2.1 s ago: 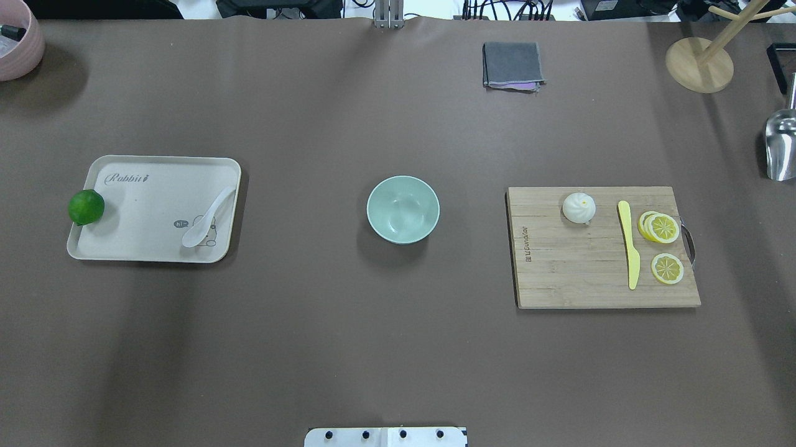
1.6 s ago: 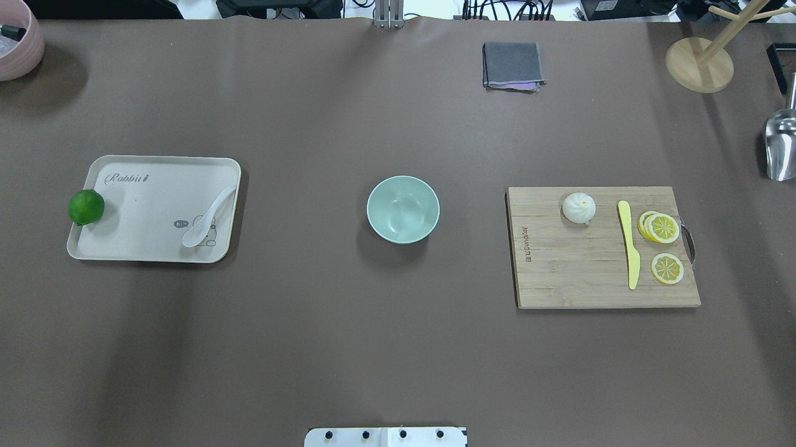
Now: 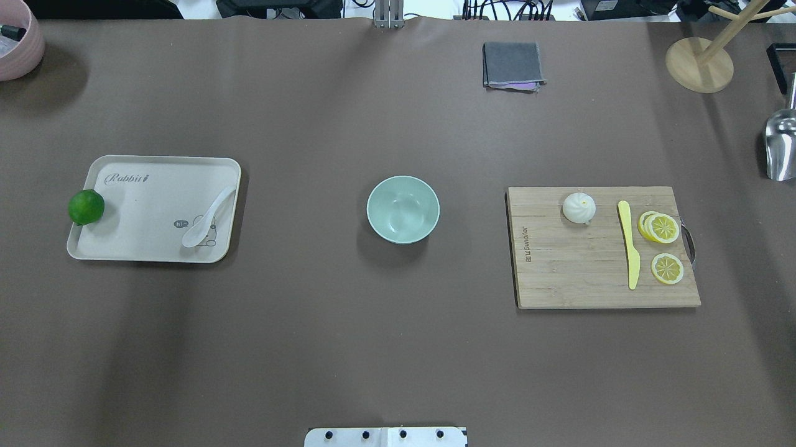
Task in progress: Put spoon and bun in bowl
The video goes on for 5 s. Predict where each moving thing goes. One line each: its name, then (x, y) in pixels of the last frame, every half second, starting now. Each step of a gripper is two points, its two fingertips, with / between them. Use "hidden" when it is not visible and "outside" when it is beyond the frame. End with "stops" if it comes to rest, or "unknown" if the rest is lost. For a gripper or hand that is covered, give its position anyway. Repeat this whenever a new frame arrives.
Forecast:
robot's left gripper: outside outside outside outside outside (19, 140)/(53, 158) (155, 166)/(190, 184) (187, 185)/(213, 200) (197, 191)/(222, 206) (202, 196)/(226, 210) (210, 202)/(232, 214)

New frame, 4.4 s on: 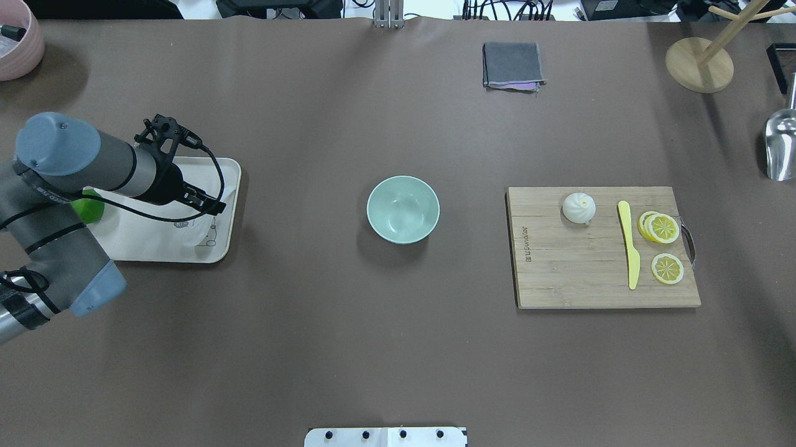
white ceramic spoon: (208, 219) (210, 220) (211, 222) (205, 222) (187, 216) (251, 180) (326, 166) (390, 156) (398, 155) (405, 154) (411, 167)
white round bun: (578, 207) (578, 207) (578, 207) (578, 207) (578, 207) (578, 207) (578, 207) (578, 207) (579, 207) (584, 202) (595, 189)
robot's left gripper: (200, 194)/(225, 209) (208, 201)/(232, 214) (213, 205)/(229, 214) (217, 212)/(223, 215) (200, 204)/(206, 207) (258, 169)/(264, 169) (347, 148)/(355, 145) (388, 132)/(395, 129) (395, 132)/(403, 128) (399, 132)/(406, 128) (408, 149)/(416, 146)
robot's right gripper: outside outside outside outside outside (751, 196)/(790, 186) (617, 192)/(660, 188) (550, 203)/(592, 200) (554, 209)/(590, 206) (571, 198)/(584, 198) (584, 183)/(594, 183)

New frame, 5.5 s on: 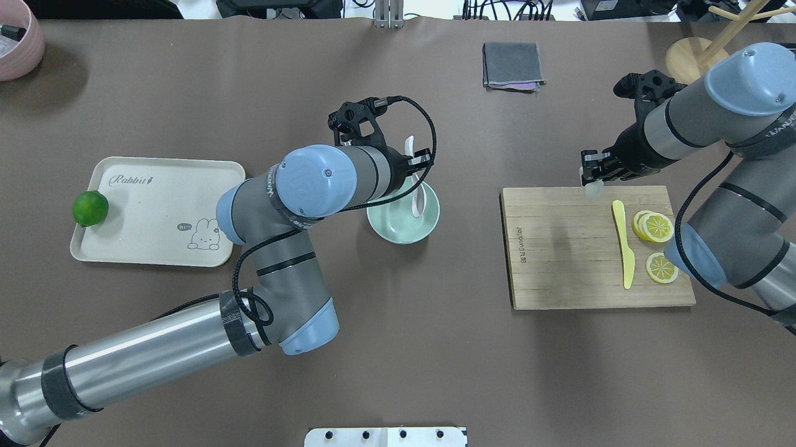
white ceramic spoon: (417, 183) (412, 189) (403, 204) stops
white round bun: (593, 185) (586, 189) (580, 187) (501, 185) (415, 216) (392, 214) (391, 207) stops
robot's left gripper: (411, 168)/(419, 165) (408, 171)/(417, 170) (397, 163)/(426, 162) (270, 106)/(313, 101) (68, 60)/(106, 69) outside/(8, 48) outside/(6, 50) outside/(6, 50) outside outside outside
robot's right gripper: (582, 181)/(590, 181) (576, 183)/(583, 183) (568, 182)/(576, 183) (492, 176)/(500, 178) (413, 209)/(420, 210) (387, 206)/(395, 207) (387, 193)/(396, 194) (376, 180)/(414, 187) (408, 162)/(459, 168) (546, 163)/(598, 155) (677, 129)/(733, 121)

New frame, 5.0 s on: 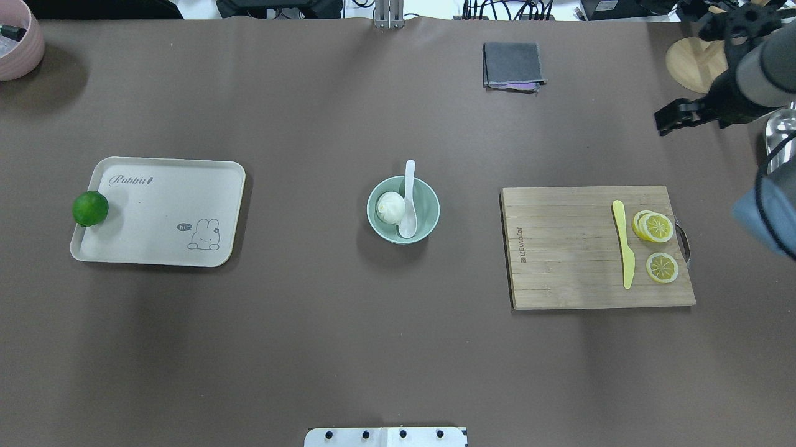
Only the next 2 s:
robot's right gripper: (664, 131)/(719, 123) outside outside outside outside

